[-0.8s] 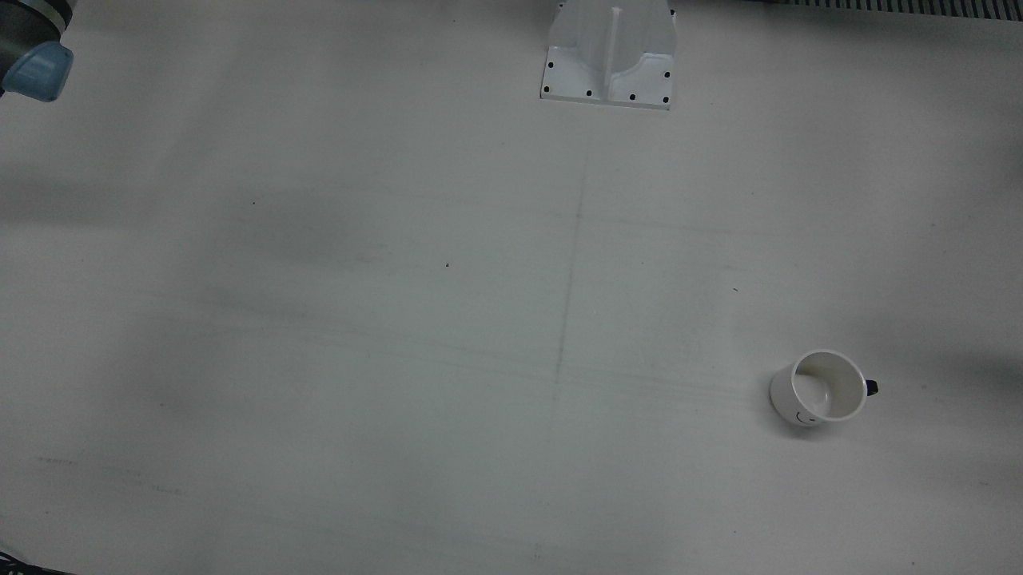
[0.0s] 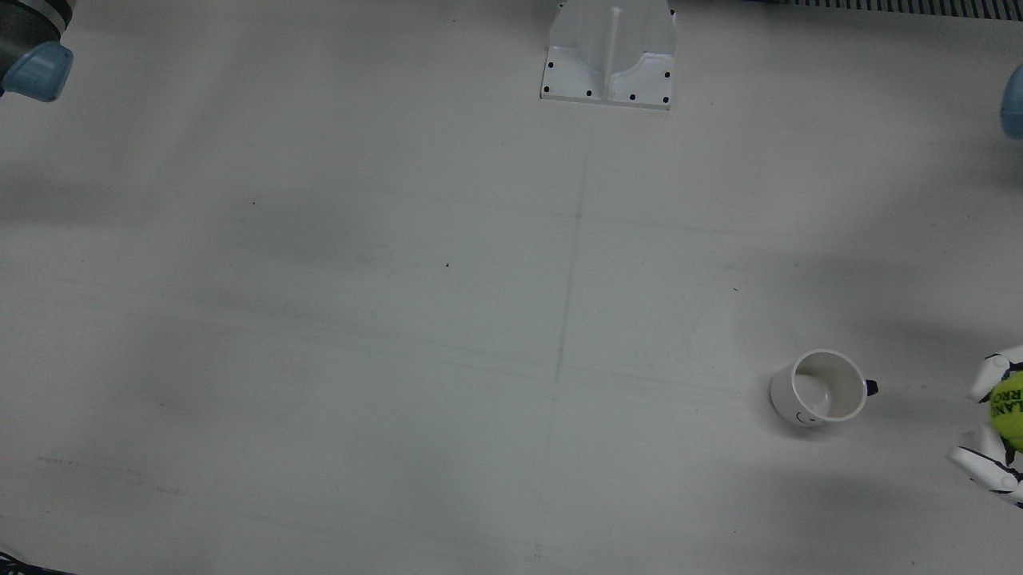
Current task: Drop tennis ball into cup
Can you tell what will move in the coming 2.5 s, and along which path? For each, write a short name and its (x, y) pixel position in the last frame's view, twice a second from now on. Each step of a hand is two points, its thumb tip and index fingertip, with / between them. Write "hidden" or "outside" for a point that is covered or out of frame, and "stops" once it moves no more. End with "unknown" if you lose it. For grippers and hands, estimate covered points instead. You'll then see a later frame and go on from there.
yellow tennis ball: (1021, 410) (901, 363) (881, 353) (858, 364) (833, 384) (818, 396)
white and black robot hand: (973, 396)/(953, 454) (851, 346)/(809, 413) (836, 332)/(797, 424) (865, 319)/(849, 463) (913, 306)/(930, 514) (943, 299)/(980, 545)

